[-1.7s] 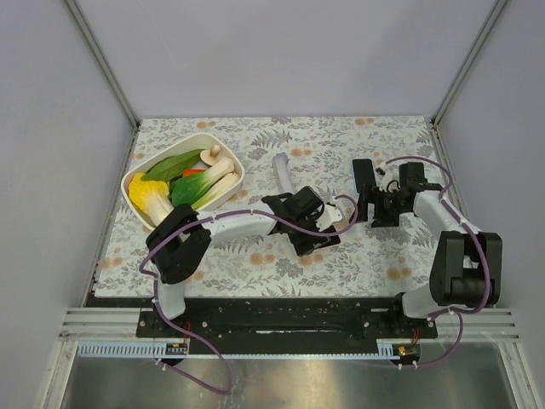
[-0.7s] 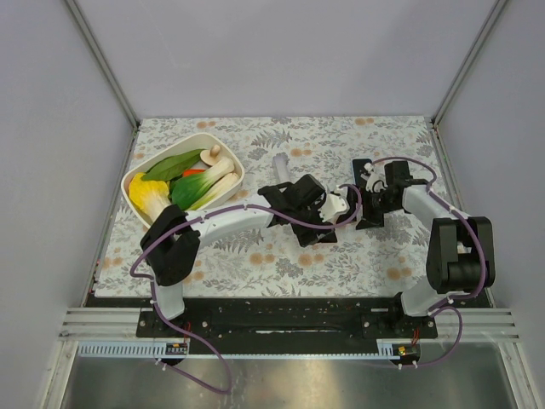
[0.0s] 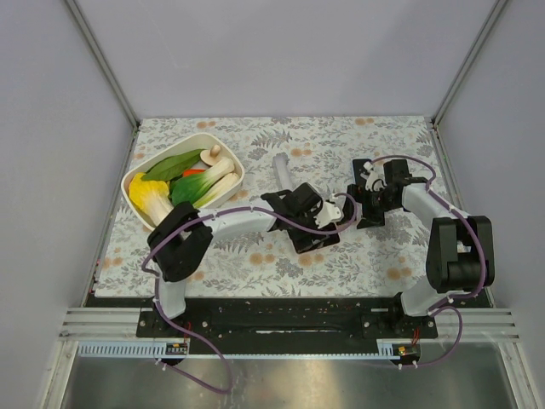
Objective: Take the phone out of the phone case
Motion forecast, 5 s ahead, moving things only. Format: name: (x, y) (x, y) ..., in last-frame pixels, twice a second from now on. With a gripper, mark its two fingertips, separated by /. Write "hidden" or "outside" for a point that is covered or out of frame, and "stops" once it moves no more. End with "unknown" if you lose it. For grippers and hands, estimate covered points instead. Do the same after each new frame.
phone in pink case: (314, 239) (314, 239) (314, 240) (313, 241) (313, 241) (314, 242) (314, 243) (313, 243) (311, 244) (304, 238) (297, 226)
left gripper: (309, 251)/(317, 228) (294, 247)/(303, 224) (277, 243)/(287, 219) (255, 236)/(267, 213) (245, 233)/(258, 210) (245, 233)/(258, 210) (245, 233)/(257, 210) (245, 232)/(257, 209) (241, 223)/(249, 198) (251, 220)/(248, 191) (270, 216)/(261, 188)
right gripper: (358, 228)/(338, 222) (354, 227)/(339, 209) (345, 232)/(335, 206) (329, 244)/(322, 222) (322, 251)/(317, 229) (323, 253)/(318, 230) (320, 254)/(318, 231) (319, 255)/(318, 232) (317, 256)/(317, 233) (308, 250)/(312, 228) (299, 239)/(306, 218)

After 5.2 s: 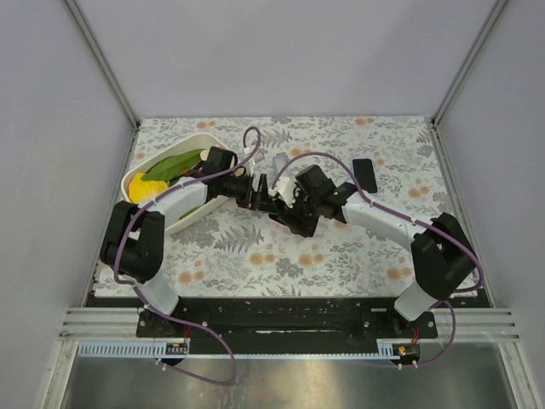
phone in pink case: (294, 220) (291, 214) (290, 216) (285, 219) (275, 217) (274, 216) (274, 219) (276, 222) (280, 224) stops
left gripper: (278, 212)/(268, 185) (280, 211)/(274, 190) (280, 210)/(276, 194) (277, 216)/(276, 205) (265, 216)/(266, 206) (265, 216)/(264, 207) (264, 221)/(262, 210) (265, 223)/(264, 211) (267, 231)/(262, 204) (273, 223)/(268, 201) (278, 216)/(274, 202)
right gripper: (296, 233)/(305, 213) (294, 229)/(304, 209) (294, 229)/(302, 211) (298, 228)/(295, 205) (310, 237)/(292, 217) (305, 243)/(288, 229) (298, 240)/(285, 228) (292, 238)/(288, 223) (292, 238)/(292, 222) stops

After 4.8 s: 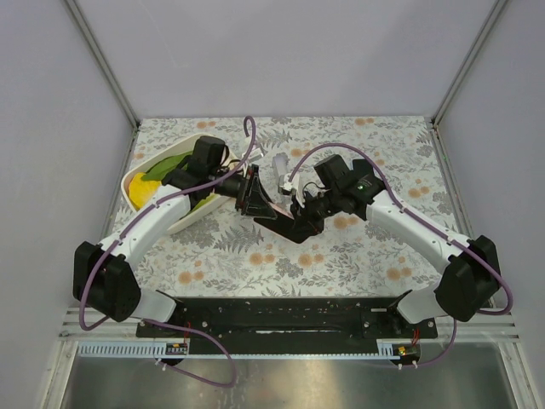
phone in pink case: (282, 223) (283, 224) (285, 225) (287, 226) (289, 228) (287, 226) (282, 224) (276, 225) (281, 226) (282, 230) (284, 234)
left gripper: (277, 218)/(272, 201) (279, 213)/(277, 203) (280, 213)/(278, 204) (282, 213)/(280, 205) (284, 213)/(282, 206) (281, 214)/(279, 207) (262, 228)/(263, 213) (250, 239)/(251, 219) (257, 236)/(255, 221) (259, 240)/(260, 224) (261, 244)/(265, 227)

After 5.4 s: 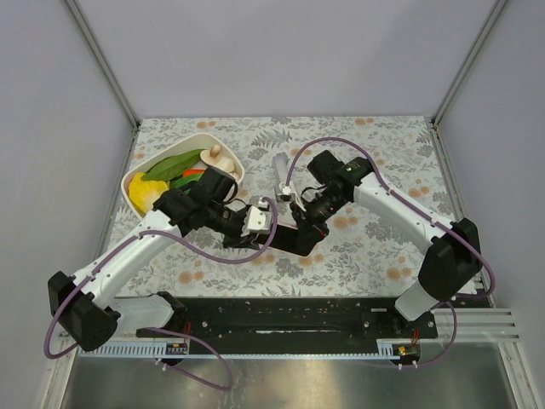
phone in pink case: (285, 238) (287, 236) (287, 229) (285, 220) (284, 219) (280, 217) (274, 202) (273, 191) (278, 202) (284, 220) (288, 224)
left gripper: (263, 247)/(268, 229) (264, 246)/(269, 226) (264, 234)/(264, 207) (269, 221)/(264, 191) (279, 220)/(272, 197) (277, 216)/(271, 200) (270, 200)/(262, 186) (269, 190)/(258, 175) (269, 201)/(263, 179) (270, 223)/(271, 190) (272, 240)/(274, 212)
right gripper: (299, 247)/(301, 231) (301, 246)/(302, 229) (299, 240)/(301, 224) (295, 233)/(299, 217) (294, 232)/(298, 216) (293, 232)/(298, 213) (291, 217)/(301, 197) (290, 202)/(302, 184) (294, 207)/(303, 193) (304, 220)/(307, 207) (305, 224)/(307, 211)

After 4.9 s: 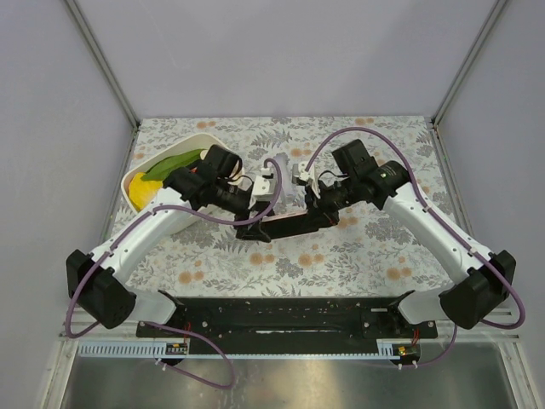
phone in pink case: (288, 226) (288, 219) (287, 218) (283, 214) (281, 213) (280, 214) (279, 215) (278, 217) stops
left gripper: (271, 241)/(274, 212) (275, 234)/(275, 213) (276, 231)/(274, 214) (273, 230)/(271, 212) stops
right gripper: (306, 225)/(307, 212) (305, 222)/(307, 209) (304, 220)/(306, 207) (302, 214)/(302, 197) (297, 207)/(298, 195) (294, 207)/(295, 196) (290, 207)/(291, 198) (287, 207)/(286, 200) stops

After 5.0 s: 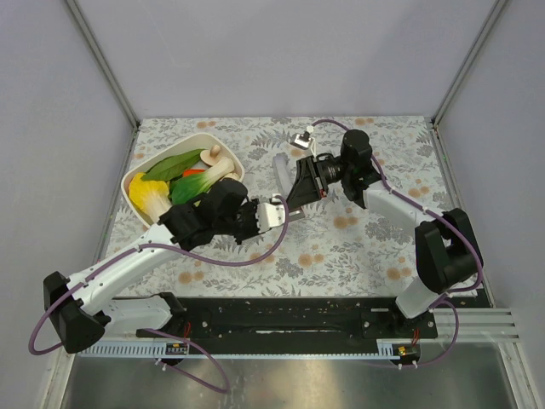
phone in pink case: (275, 219) (277, 224) (284, 224) (277, 210) (277, 203) (282, 194) (282, 184) (283, 187) (284, 191) (285, 194) (286, 197)
left gripper: (272, 228)/(272, 214) (272, 233)/(273, 218) (274, 235)/(274, 218) (268, 226)/(264, 208) (272, 223)/(265, 205) (279, 216)/(270, 199) (284, 207)/(273, 192) (286, 211)/(269, 186) (285, 219)/(269, 193) (286, 221)/(271, 197) (287, 221)/(274, 200)
right gripper: (286, 210)/(284, 203) (287, 211)/(284, 203) (290, 200)/(288, 193) (302, 197)/(303, 184) (305, 210)/(308, 190) (295, 202)/(301, 183) (288, 185)/(299, 172) (287, 187)/(299, 174) (291, 191)/(301, 177) (291, 193)/(301, 180) (291, 196)/(301, 182)

